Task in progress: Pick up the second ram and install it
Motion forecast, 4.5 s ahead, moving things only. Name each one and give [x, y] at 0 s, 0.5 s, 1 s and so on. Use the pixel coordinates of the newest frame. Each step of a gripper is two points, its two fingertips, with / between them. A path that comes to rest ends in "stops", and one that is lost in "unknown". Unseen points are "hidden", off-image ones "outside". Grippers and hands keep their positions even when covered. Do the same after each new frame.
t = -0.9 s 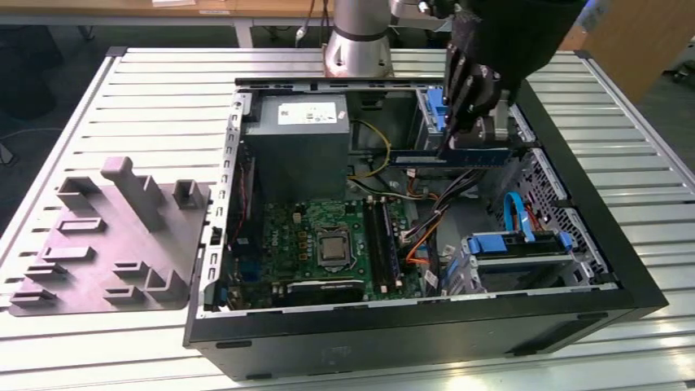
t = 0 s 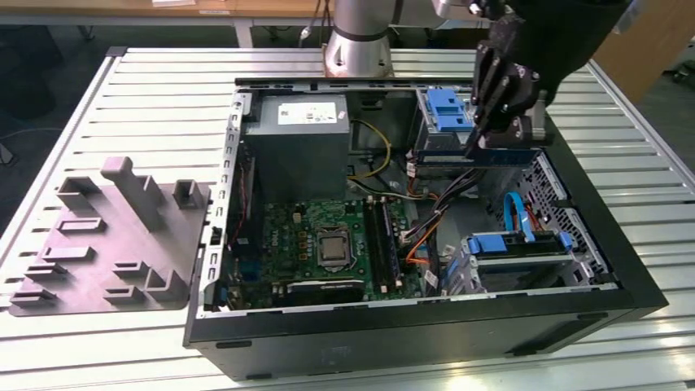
dark blue RAM stick: [477, 156] [492, 156] [514, 156] [530, 155] [533, 155] [530, 155] stops
gripper: [476, 160]/[476, 162] [491, 160]/[492, 161] [510, 159]/[511, 160] [529, 158]/[530, 159] [534, 158]/[535, 159] [530, 158]/[531, 159] [530, 158]/[530, 159] [530, 158]/[530, 159] [528, 158]/[529, 159] [524, 158]/[524, 160]

